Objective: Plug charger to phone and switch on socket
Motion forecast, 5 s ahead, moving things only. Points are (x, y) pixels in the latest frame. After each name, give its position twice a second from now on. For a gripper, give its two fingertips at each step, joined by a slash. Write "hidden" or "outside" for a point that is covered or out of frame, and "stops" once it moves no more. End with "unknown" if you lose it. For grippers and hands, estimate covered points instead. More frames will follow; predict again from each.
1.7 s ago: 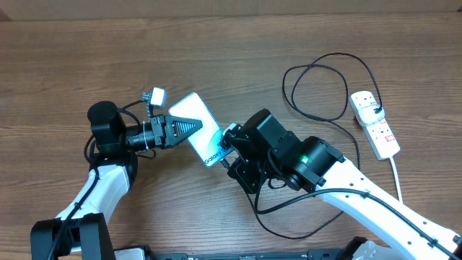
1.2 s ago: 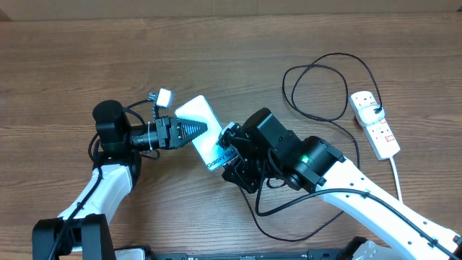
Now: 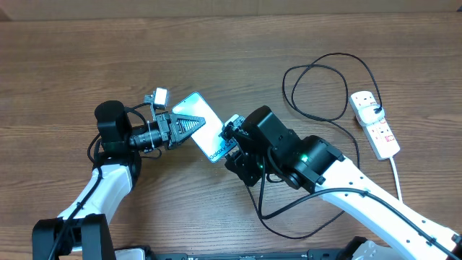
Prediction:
blue-screen Galaxy smartphone: (204, 127) (205, 123) (209, 124) (216, 126) (219, 131) (219, 139) (221, 145) stops
robot's left gripper: (203, 122)/(203, 122) (204, 121)/(204, 121) (207, 117)/(207, 117) (210, 121)/(210, 121) (232, 129)/(232, 129) (217, 132)/(217, 132) (223, 143)/(223, 143) (218, 141)/(221, 141) stops
robot's right gripper: (230, 165)/(235, 159) (229, 159)/(229, 159) (230, 157)/(230, 156) (228, 159)/(232, 156) (236, 174)/(257, 155) (254, 187)/(278, 164) (254, 190)/(281, 165) (253, 192)/(282, 165) stops

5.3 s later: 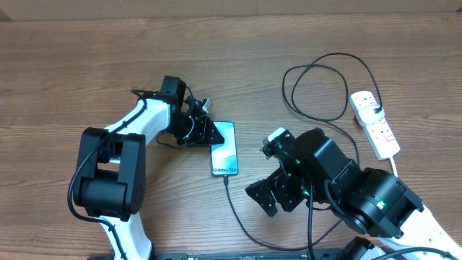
robot's left gripper: (213, 142)/(221, 141) (213, 139)/(221, 138) (196, 135)/(201, 135) (185, 130)/(192, 131) (141, 161)/(185, 163) (136, 159)/(182, 159) (135, 159)/(182, 159) (134, 160)/(181, 159) (116, 162)/(163, 154) (69, 190)/(116, 170) (49, 219)/(93, 195)
robot's right gripper: (251, 191)/(280, 165) (250, 191)/(280, 165) (247, 186)/(276, 160) (253, 168)/(254, 167) (314, 156)/(314, 156) (358, 131)/(361, 134) (392, 137)/(392, 137) (397, 127)/(397, 127) (398, 126)/(398, 126) (388, 132)/(388, 132) (383, 127)/(383, 127)

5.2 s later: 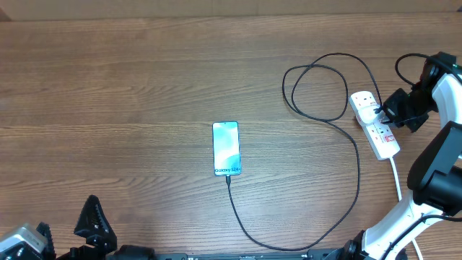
robot's left gripper: (47, 223)/(91, 199) (55, 242)/(100, 217) (56, 247)/(102, 222) (56, 247)/(102, 222) (54, 252)/(99, 225) outside/(91, 259) outside stops
robot's right gripper: (385, 122)/(385, 122) (384, 121)/(384, 121) (382, 122)/(382, 122) (383, 121)/(383, 121) (397, 130)/(397, 130) (447, 94)/(447, 94) outside outside outside outside outside

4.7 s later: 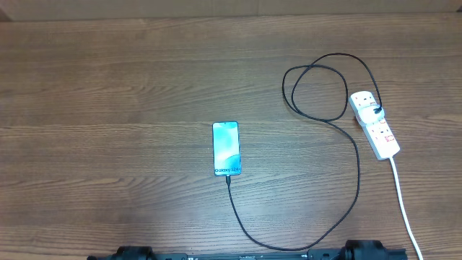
robot's right gripper: outside outside (359, 136)/(403, 128) (341, 135)/(373, 138) (334, 147)/(363, 155) (330, 148)/(360, 155) (337, 142)/(368, 147) (344, 141)/(378, 147) stops

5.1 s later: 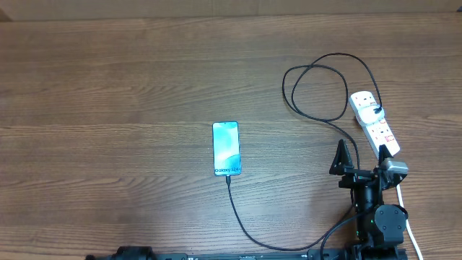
robot's left gripper: outside/(89, 259) (74, 200)/(117, 185) (118, 153)/(155, 150) (125, 151)/(164, 154) (124, 151)/(164, 154) (120, 153)/(160, 153) stops

